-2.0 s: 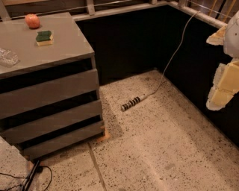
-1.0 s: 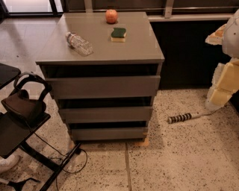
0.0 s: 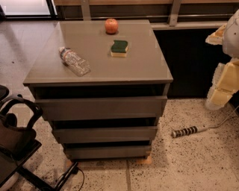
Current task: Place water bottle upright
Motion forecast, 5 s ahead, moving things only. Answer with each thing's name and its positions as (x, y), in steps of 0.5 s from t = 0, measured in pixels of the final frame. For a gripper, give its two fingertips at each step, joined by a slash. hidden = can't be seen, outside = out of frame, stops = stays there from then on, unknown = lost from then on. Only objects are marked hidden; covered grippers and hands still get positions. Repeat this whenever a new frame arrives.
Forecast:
clear plastic water bottle: (75, 62) (106, 61) (97, 68) (83, 79) (87, 88) (91, 93) (93, 95) stops
robot gripper with yellow fingers: (212, 107)/(207, 41) (211, 107)/(206, 40) (212, 107)/(207, 41) (211, 107)/(205, 40) (211, 107)/(205, 40) (211, 107)/(205, 40) (211, 107)/(205, 40) (192, 97)/(188, 32) (157, 89)/(160, 28) (128, 93)/(138, 31) (99, 98)/(116, 35)

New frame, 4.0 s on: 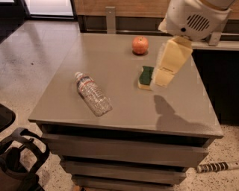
robot gripper with yellow fingers: (157, 89)/(160, 28) (128, 93)/(138, 31) (99, 98)/(116, 35) (78, 101)/(100, 38) (73, 99)/(100, 39) (69, 94)/(102, 41) (71, 90)/(107, 47) (74, 88)/(113, 53) (81, 91)/(121, 58) (71, 96)/(113, 64) (60, 100)/(105, 70)

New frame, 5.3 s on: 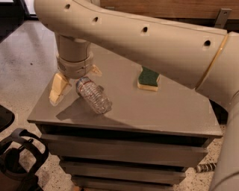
clear plastic water bottle: (93, 95) (93, 95) (93, 95) (92, 94) (93, 93) (92, 93) (94, 88) (98, 81) (101, 78) (101, 74) (98, 66)
robot gripper with yellow fingers: (53, 103)/(100, 74) (60, 101)/(101, 75) (66, 98)/(102, 75) (77, 94)/(94, 82) (77, 94)/(94, 83) (77, 94)/(93, 83) (79, 88)/(95, 77) (83, 81)/(99, 70) (85, 77)/(100, 66) (86, 73)/(99, 61) (84, 65)/(96, 51)

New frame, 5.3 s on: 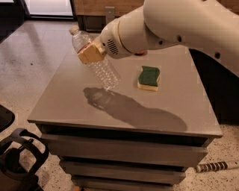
clear plastic water bottle: (96, 59) (93, 56) (89, 59) (86, 62) (83, 64) (80, 65) (79, 66) (79, 65) (81, 68) (84, 72) (83, 73)
robot gripper with yellow fingers: (81, 59)/(93, 45) (79, 57)/(90, 43) (76, 61)/(86, 45) (74, 64)/(83, 48) (72, 67)/(81, 50) (70, 69)/(79, 52) (69, 69)/(80, 52) (69, 68)/(80, 51) (71, 71)/(83, 54) (73, 74)/(85, 57) (74, 75)/(86, 59)

